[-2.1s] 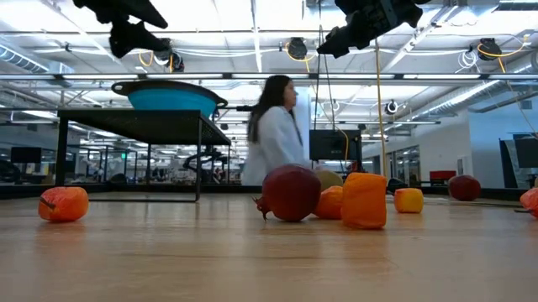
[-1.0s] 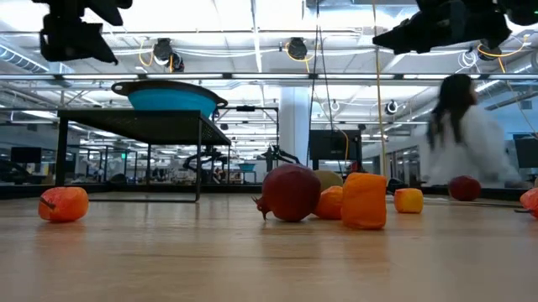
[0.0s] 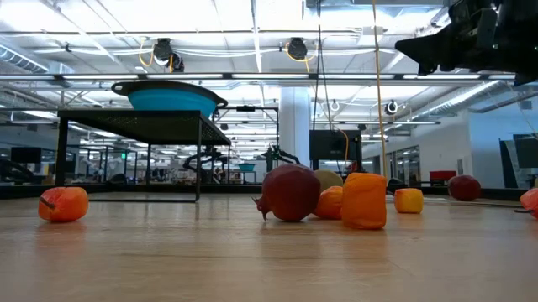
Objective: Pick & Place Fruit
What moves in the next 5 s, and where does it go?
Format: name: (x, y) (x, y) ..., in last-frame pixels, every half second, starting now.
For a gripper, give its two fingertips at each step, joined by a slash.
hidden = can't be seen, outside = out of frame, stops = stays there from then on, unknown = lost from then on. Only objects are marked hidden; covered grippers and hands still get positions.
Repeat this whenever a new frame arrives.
robot's right gripper: (395, 45)/(395, 45) (397, 43)/(397, 43) (400, 41)/(400, 41) (400, 41)/(400, 41) (400, 40)/(400, 40) (400, 40)/(400, 40) (407, 32)/(407, 32) (407, 34)/(407, 34) (400, 51)/(400, 51) (400, 51)/(400, 51) (404, 49)/(404, 49)

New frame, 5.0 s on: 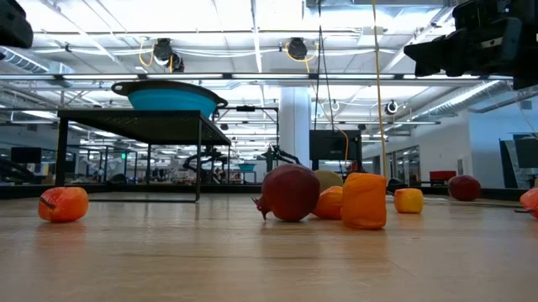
red mango: hidden hidden hidden hidden hidden hidden hidden (71, 57) (145, 31) hidden hidden
robot's left gripper: outside outside outside outside outside outside (10, 131)/(48, 111) (98, 86)/(126, 61) (163, 52)/(184, 28) outside outside
robot's right gripper: (404, 49)/(404, 49) (406, 48)/(406, 48) (406, 48)/(406, 48) (406, 48)/(406, 48) (406, 54)/(406, 54) (398, 60)/(398, 60) (416, 48)/(416, 48) (418, 71)/(418, 71) (412, 72)/(412, 72) (417, 84)/(417, 84) (418, 84)/(418, 84)

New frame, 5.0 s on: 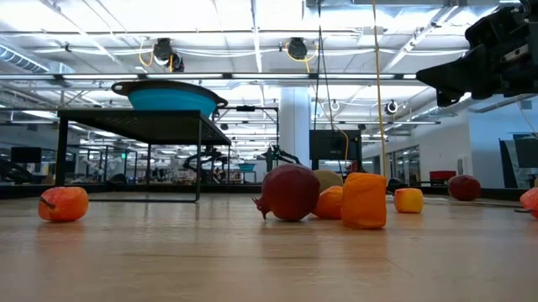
red mango: hidden hidden hidden hidden hidden hidden (226, 0) (215, 5) (207, 30) (193, 51) (179, 73)
robot's left gripper: outside outside outside outside outside outside outside outside (203, 31)/(217, 38) (183, 75)/(195, 79) (175, 89)/(185, 89)

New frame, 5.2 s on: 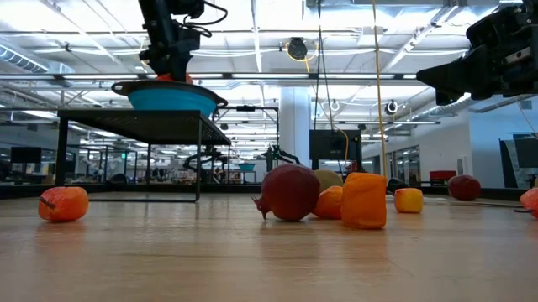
robot's left gripper: (173, 91)/(182, 90) (172, 96)/(183, 95) (169, 112)/(179, 111) (169, 112)/(180, 111) (167, 112)/(182, 111) (171, 88)/(186, 85) (187, 53)/(197, 44) (192, 23)/(196, 12) outside (204, 11)/(203, 10) (196, 35)/(196, 35)
robot's right gripper: (419, 92)/(419, 92) (419, 92)/(419, 92) (419, 92)/(419, 92) (419, 92)/(419, 92) (419, 92)/(419, 92) (419, 92)/(419, 92) (419, 92)/(419, 92) (419, 92)/(419, 92) (418, 79)/(418, 79) (419, 96)/(419, 96) (414, 111)/(414, 111)

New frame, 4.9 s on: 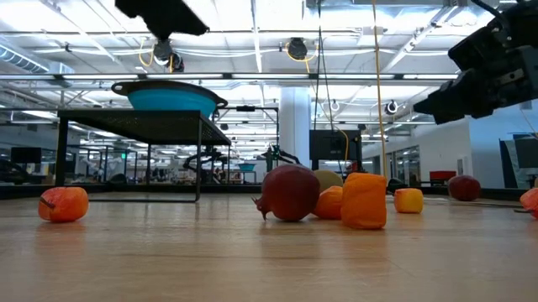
robot's left gripper: (205, 31)/(205, 31) (157, 17)/(156, 17) (130, 21)/(130, 21) (133, 32)/(133, 32) (131, 29)/(130, 28) stops
robot's right gripper: (415, 108)/(415, 108) (407, 105)/(407, 105) (426, 111)/(426, 111) (435, 108)/(435, 108) (479, 130)/(479, 130) (530, 139)/(512, 144) outside/(520, 153) outside/(531, 151) outside/(531, 151) outside/(519, 153) outside

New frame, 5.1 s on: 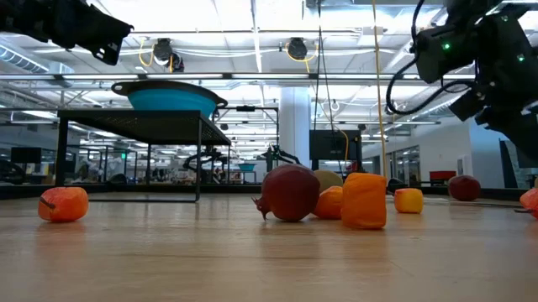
robot's right gripper: outside outside/(535, 164) outside outside outside/(533, 162) outside/(519, 165) outside/(522, 174) outside/(524, 175) outside/(524, 179) outside/(528, 179) outside/(534, 178)

